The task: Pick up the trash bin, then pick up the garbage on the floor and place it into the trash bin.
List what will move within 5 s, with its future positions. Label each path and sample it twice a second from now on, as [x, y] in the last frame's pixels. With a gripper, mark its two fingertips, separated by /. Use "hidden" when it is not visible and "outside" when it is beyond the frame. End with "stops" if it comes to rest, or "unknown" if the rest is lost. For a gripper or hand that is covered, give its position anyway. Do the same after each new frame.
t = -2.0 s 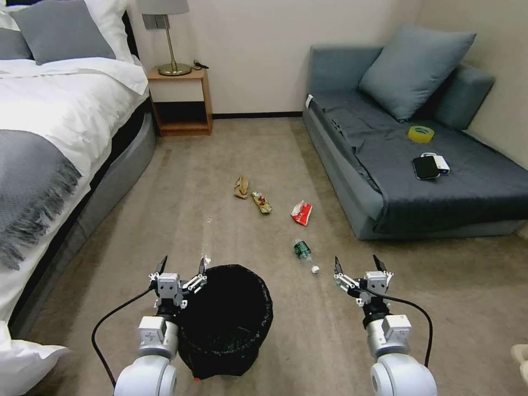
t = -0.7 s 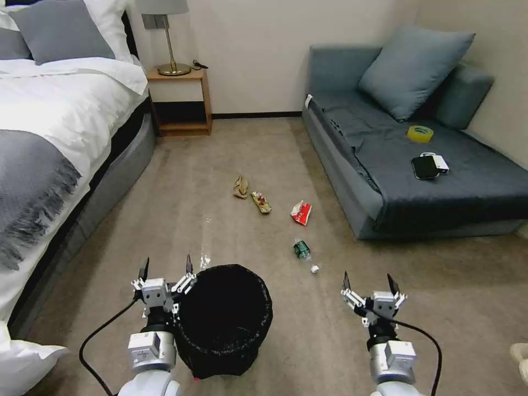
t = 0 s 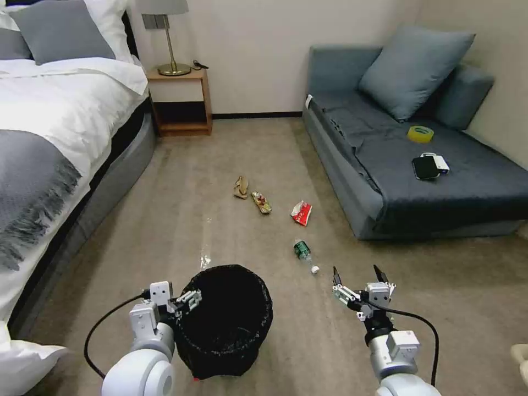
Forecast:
black lined trash bin: [224, 320] [226, 320] [227, 321] [227, 319] [224, 308] [220, 285] [217, 279] [214, 273] [212, 270] stops
plastic bottle with green label: [304, 254] [304, 254] [304, 254] [304, 254] [304, 254] [304, 254] [304, 256] [304, 258] [306, 270] [309, 289] [312, 308]
red and white wrapper: [302, 213] [302, 213] [302, 213] [302, 213] [302, 213] [302, 213] [302, 214] [302, 216] [303, 224] [305, 237] [307, 250]
gold patterned snack wrapper: [262, 202] [262, 202] [262, 202] [262, 202] [262, 202] [261, 202] [261, 204] [261, 205] [261, 213] [260, 224] [260, 236]
robot's left gripper: [158, 291]/[196, 284] [167, 302]/[202, 293] [176, 304]/[199, 297] [187, 305]/[192, 303] [185, 297]/[187, 296] [179, 272]/[181, 272] [169, 258]/[171, 258] [168, 256]/[170, 256] stops
robot's right gripper: [376, 269]/[336, 270] [372, 270]/[333, 272] [371, 272]/[333, 273] [374, 273]/[335, 274] [371, 272]/[332, 273] [366, 265]/[327, 269] [364, 260]/[324, 266] [362, 261]/[322, 266] [361, 261]/[321, 267] [359, 262]/[320, 268] [353, 266]/[316, 270]

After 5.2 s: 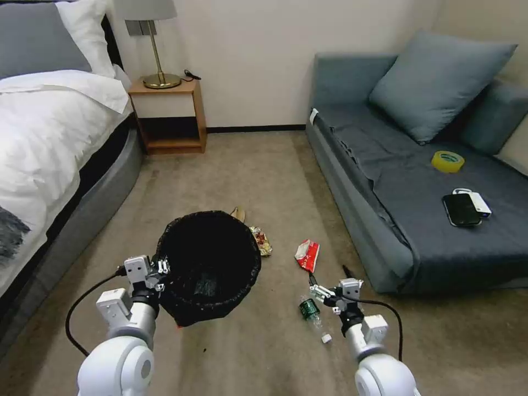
black lined trash bin: [208, 267] [200, 268] [193, 268] [190, 269] [192, 269] [203, 275] [215, 279] [226, 282] [231, 283] [227, 281] [217, 277]
plastic bottle with green label: [313, 316] [313, 316] [313, 316] [312, 316] [314, 316] [318, 277] [281, 263] [233, 257] [218, 259] [224, 276] [221, 294]
robot's left gripper: [163, 253]/[165, 253] [154, 251]/[156, 251] [151, 253]/[152, 253] [146, 255]/[148, 254] [150, 254]/[152, 254] [161, 259]/[163, 258] [177, 264]/[179, 264] [190, 267]/[192, 267] [191, 263]/[192, 263] [188, 264]/[190, 263] [175, 260]/[177, 259]
robot's right gripper: [346, 268]/[312, 272] [332, 297]/[304, 302] [331, 315]/[308, 326] [328, 317]/[307, 330] [321, 319]/[310, 325] [322, 289]/[316, 291] [288, 209]/[280, 212] [217, 242]/[209, 248] [220, 265]/[213, 272] [234, 257]/[211, 279] [283, 228]/[250, 250]

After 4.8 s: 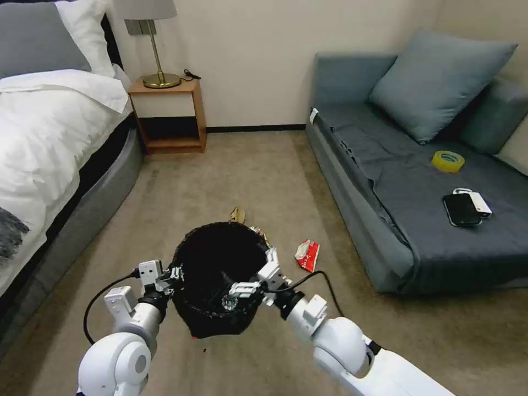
black lined trash bin: [220, 278] [213, 275] [203, 272] [199, 270] [197, 269] [195, 268] [192, 267] [193, 266] [196, 266] [198, 269] [194, 265]
plastic bottle with green label: [225, 295] [215, 293] [208, 289] [204, 287] [202, 286] [201, 285] [199, 284] [200, 284] [201, 284] [204, 287] [199, 282]
red and white wrapper: [308, 256] [308, 256] [308, 256] [308, 256] [308, 257] [309, 263] [310, 274] [313, 294] [317, 321] stops
gold patterned snack wrapper: [260, 241] [260, 241] [260, 241] [260, 241] [260, 242] [260, 248] [260, 258] [259, 276] [260, 299] stops
robot's left gripper: [184, 262]/[186, 261] [170, 258]/[172, 258] [161, 256]/[163, 255] [156, 255]/[158, 254] [154, 253]/[155, 253] [151, 254]/[153, 253] [148, 254]/[150, 253] [149, 253]/[151, 252] [153, 251]/[155, 251] [157, 253]/[159, 253] [153, 250]/[155, 249]
robot's right gripper: [245, 248]/[215, 277] [334, 230]/[295, 243] [358, 253]/[316, 261] [350, 263]/[309, 273] [346, 264]/[306, 275] [345, 265]/[305, 276] [343, 267]/[303, 279] [341, 268]/[301, 280] [334, 266]/[299, 277] [328, 289]/[298, 293] [323, 305]/[295, 301]

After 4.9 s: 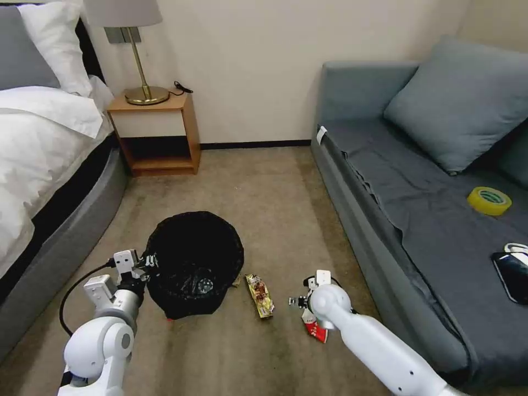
black lined trash bin: [194, 265] [192, 265] [191, 265] [189, 266] [188, 267] [190, 274] [196, 276] [198, 280] [195, 278] [192, 277] [184, 279]
plastic bottle with green label: [200, 282] [198, 282] [197, 282] [195, 282] [194, 284] [197, 290] [201, 294] [204, 297] [200, 295] hidden hidden
red and white wrapper: [315, 318] [315, 318] [315, 317] [315, 315] [314, 301] [292, 242] [229, 212] [189, 251] [190, 255] [206, 257] [184, 268]
robot's left gripper: [153, 249]/[155, 249] [153, 250]/[155, 249] [151, 251]/[153, 250] [148, 251]/[150, 251] [147, 252]/[149, 251] [149, 258]/[151, 257] [157, 260]/[159, 259] [158, 264]/[160, 263] [154, 263]/[156, 263] [150, 263]/[152, 262] [138, 266]/[140, 265]
robot's right gripper: [320, 304]/[292, 302] [339, 308]/[311, 304] [332, 312]/[311, 309] [319, 311]/[314, 310] [315, 300]/[315, 300] [294, 225]/[294, 225] [223, 206]/[223, 206] [190, 246]/[189, 247] [199, 251]/[181, 267] [207, 248]/[176, 276] [191, 264]/[161, 299]

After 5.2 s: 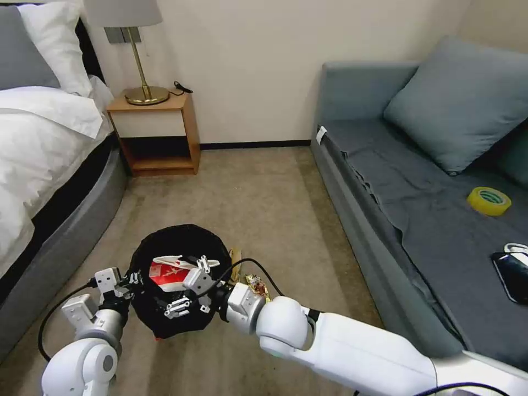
black lined trash bin: [181, 280] [175, 279] [170, 277] [165, 276] [157, 275] [149, 276] [144, 278] [142, 279] [142, 279] [142, 278] [149, 278]
red and white wrapper: [176, 272] [175, 276] [174, 280] [173, 284] [162, 282] [154, 283] [150, 285] [148, 285] [148, 285] [149, 285] [156, 286]
gold patterned snack wrapper: [260, 295] [260, 295] [260, 295] [260, 295] [260, 295] [260, 295] [260, 295] [261, 295] [262, 295] [263, 293] [241, 280]
robot's left gripper: [138, 267]/[140, 266] [135, 267]/[137, 266] [133, 266]/[135, 266] [125, 264]/[127, 263] [115, 261]/[117, 261] [103, 263]/[105, 262] [98, 266]/[100, 266] [97, 268]/[99, 267] [98, 267]/[100, 267] [97, 268]/[99, 267] [101, 266]/[103, 265]
robot's right gripper: [182, 259]/[155, 297] [186, 264]/[160, 302] [181, 273]/[152, 310] [208, 245]/[179, 274] [265, 255]/[241, 278] [262, 286]/[245, 310] [269, 295]/[256, 321] [274, 293]/[261, 317] [278, 295]/[269, 313] [278, 303]/[276, 308] [278, 288]/[278, 288]

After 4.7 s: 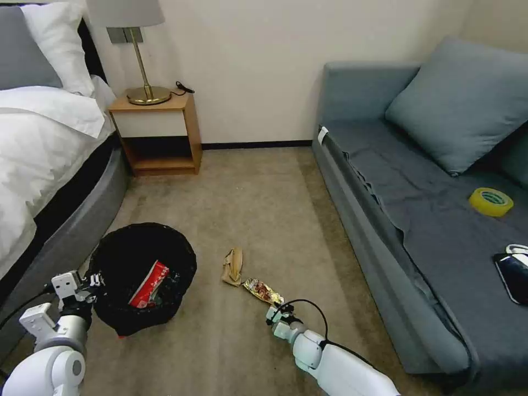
black lined trash bin: [143, 278] [154, 279] [165, 279] [177, 280] [173, 279] [170, 279] [172, 276] [172, 276] [171, 276] [168, 277] [166, 277]
red and white wrapper: [149, 285] [161, 287] [172, 288] [183, 290] [184, 287] [185, 283] [186, 279] [186, 279] [184, 280] [182, 280] [179, 280]
gold patterned snack wrapper: [263, 292] [225, 271] [188, 251] [150, 230] [158, 257] [166, 283] [169, 286] [168, 286] [167, 287] [164, 288] [162, 288]
robot's left gripper: [98, 267]/[100, 266] [106, 265]/[108, 264] [120, 268]/[122, 267] [136, 268]/[138, 267] [136, 268]/[138, 267] [130, 267]/[132, 267] [130, 263]/[132, 263] [131, 264]/[133, 263] [127, 264]/[129, 264] [122, 265]/[124, 264] [121, 266]/[122, 265]
robot's right gripper: [279, 305]/[279, 305] [274, 259]/[274, 259] [231, 213]/[230, 213] [170, 256]/[170, 256] [169, 282]/[166, 286] [191, 249]/[173, 273] [291, 213]/[258, 233] [337, 240]/[298, 249] [335, 249]/[294, 258] [328, 249]/[289, 260] [325, 251]/[286, 264]

